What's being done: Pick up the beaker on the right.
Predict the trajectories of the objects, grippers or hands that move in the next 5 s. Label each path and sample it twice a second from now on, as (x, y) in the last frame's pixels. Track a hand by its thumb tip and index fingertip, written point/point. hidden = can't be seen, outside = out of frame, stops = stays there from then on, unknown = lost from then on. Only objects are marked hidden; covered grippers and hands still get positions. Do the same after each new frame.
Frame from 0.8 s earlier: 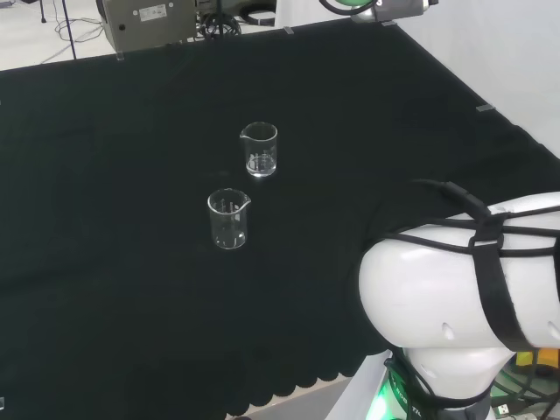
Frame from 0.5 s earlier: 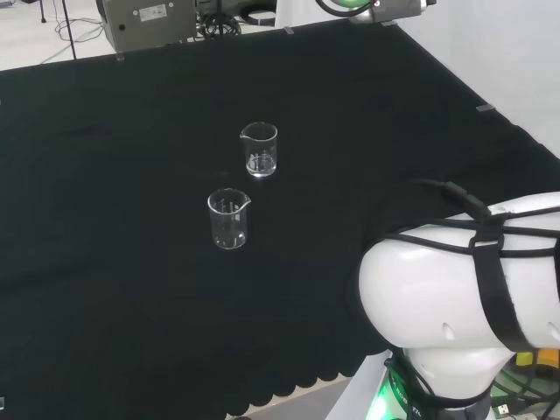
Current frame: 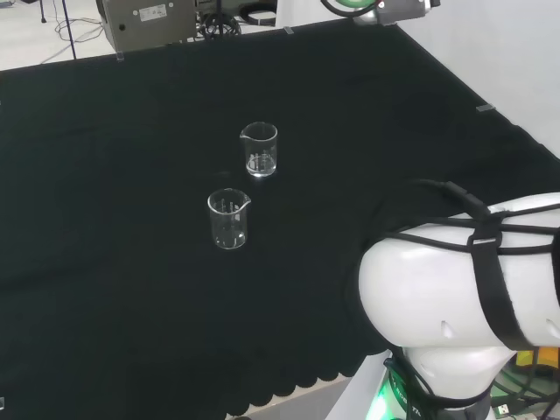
robot hand: outside outside outside outside (291, 54)/(298, 30) (275, 78)/(285, 46) (274, 102)/(279, 68) (275, 121)/(273, 87) (273, 133)/(268, 98) (268, 142)/(261, 105) (263, 148)/(254, 109)

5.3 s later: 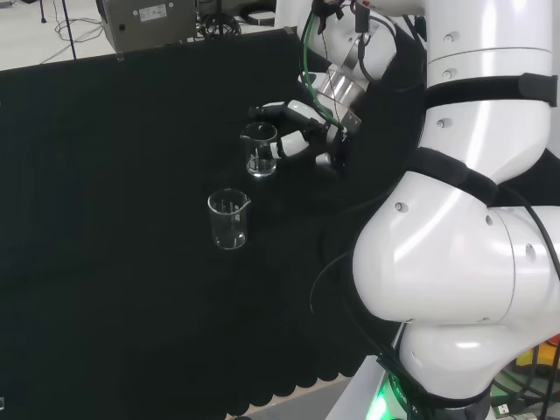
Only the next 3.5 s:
glass beaker with liquid: (260, 150) (260, 150) (260, 150) (260, 150) (260, 150) (260, 150) (261, 152) (269, 131)
robot hand: (260, 152)/(250, 112) (258, 154)/(249, 115) (256, 157)/(247, 118) (255, 159)/(246, 120) (255, 161)/(247, 124) (256, 161)/(249, 128) (256, 160)/(251, 131) (265, 140)/(259, 111)

